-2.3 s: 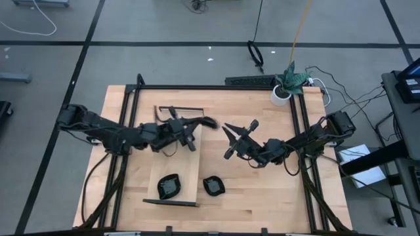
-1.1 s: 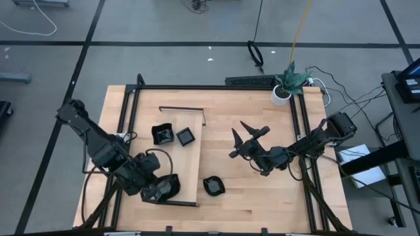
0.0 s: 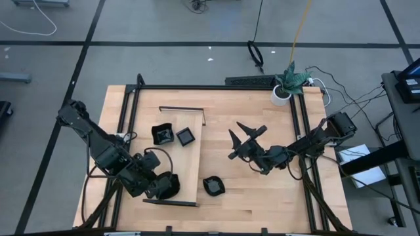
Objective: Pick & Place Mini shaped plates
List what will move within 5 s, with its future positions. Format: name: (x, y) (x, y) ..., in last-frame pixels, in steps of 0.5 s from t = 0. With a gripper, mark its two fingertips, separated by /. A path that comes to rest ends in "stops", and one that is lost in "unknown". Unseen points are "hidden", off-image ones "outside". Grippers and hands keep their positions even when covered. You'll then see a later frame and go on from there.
black leaf-shaped plate: (214, 186) (214, 186) (214, 186) (215, 185) (218, 182) (222, 173) (228, 155) (234, 136) (234, 122) (222, 127) (215, 129)
robot's left gripper: (159, 179)/(160, 179) (159, 173)/(163, 182) (161, 156)/(160, 168) (165, 156)/(160, 167) (164, 148)/(160, 159) (165, 145)/(162, 155) (167, 142)/(165, 153) (173, 144)/(171, 154) (192, 141)/(193, 152) (200, 132)/(203, 143) (203, 126)/(206, 136)
robot's right gripper: (230, 129)/(237, 123) (229, 131)/(236, 124) (212, 166)/(214, 156) (211, 179)/(213, 171) (217, 179)/(220, 171) (224, 168)/(227, 161) (226, 172)/(227, 169) (230, 147)/(230, 147) (245, 119)/(245, 119) (223, 124)/(223, 124) (219, 124)/(219, 124)

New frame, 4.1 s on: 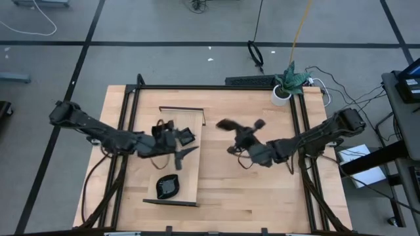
black leaf-shaped plate: (227, 125) (220, 127) (214, 130) (202, 141) (183, 165) (169, 183) (168, 186) stops
robot's left gripper: (196, 136)/(198, 147) (200, 132)/(203, 142) (204, 126)/(208, 136) (204, 127)/(204, 128) (181, 157)/(181, 157) (168, 174)/(168, 174) (166, 173)/(166, 173) (163, 172)/(166, 178) (166, 174)/(162, 184) (158, 150)/(154, 159) (156, 144)/(152, 152)
robot's right gripper: (236, 121)/(236, 121) (222, 124)/(222, 124) (219, 124)/(219, 124) (218, 127)/(218, 127) (218, 135)/(223, 127) (217, 138)/(223, 129) (217, 138)/(223, 129) (220, 143)/(224, 134) (243, 155)/(243, 144) (255, 149)/(255, 138) (257, 149)/(256, 138)

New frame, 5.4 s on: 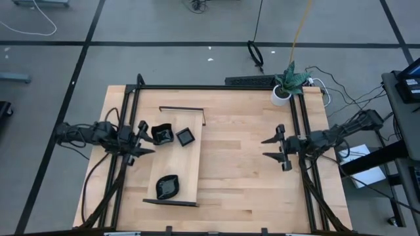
robot's right gripper: (264, 152)/(262, 142) (265, 153)/(264, 144) (267, 159)/(265, 150) stops

